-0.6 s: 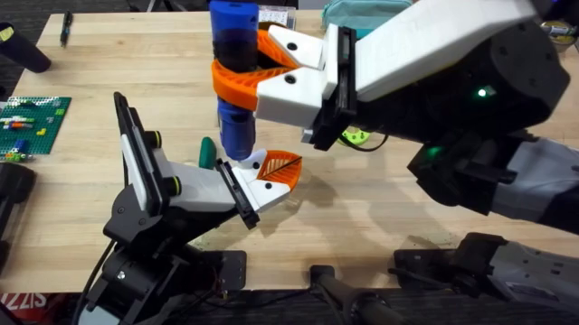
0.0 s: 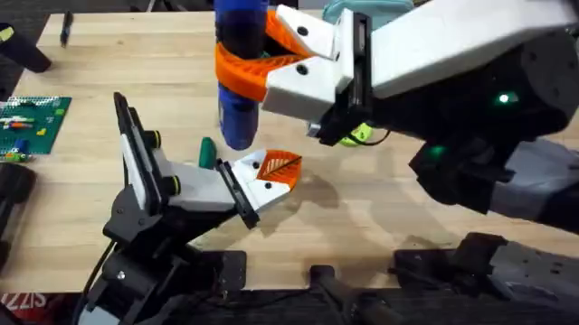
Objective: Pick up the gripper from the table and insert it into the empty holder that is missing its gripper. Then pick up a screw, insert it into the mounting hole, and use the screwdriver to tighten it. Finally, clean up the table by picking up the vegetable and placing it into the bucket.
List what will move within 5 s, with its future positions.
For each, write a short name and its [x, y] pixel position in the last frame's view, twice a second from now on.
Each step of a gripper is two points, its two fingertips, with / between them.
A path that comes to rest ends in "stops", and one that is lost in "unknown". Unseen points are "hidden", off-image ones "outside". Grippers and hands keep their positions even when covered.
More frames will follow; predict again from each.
blue electric screwdriver: [240, 56] [255, 56] [271, 56] [279, 61] [274, 69] [262, 60] [247, 65] [236, 73] [235, 70] [232, 70] [227, 72]
robot's right gripper: [220, 34]/[221, 31] [234, 25]/[235, 22] [261, 31]/[262, 29] [261, 36]/[261, 33] [254, 56]/[255, 54] [236, 51]/[236, 48] [217, 57]/[217, 54] [214, 60]/[214, 57] [213, 55]/[213, 52] [214, 48]/[214, 45] [204, 59]/[205, 57]

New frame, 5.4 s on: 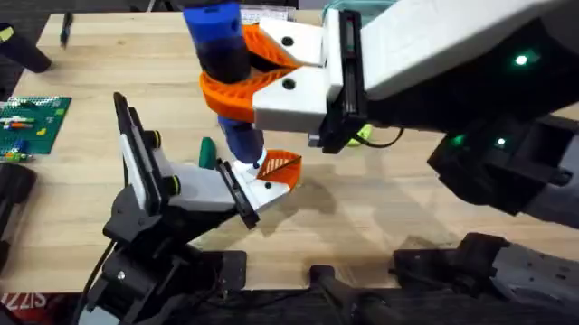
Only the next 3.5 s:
blue electric screwdriver: [227, 73] [227, 74] [227, 75] [227, 76] [227, 75] [226, 76] [223, 79] [259, 36]
robot's right gripper: [204, 60]/[204, 58] [204, 62]/[205, 60] [206, 67]/[206, 65] [206, 69]/[207, 67] [207, 70]/[207, 68] [206, 69]/[207, 67] [202, 72]/[203, 69] outside

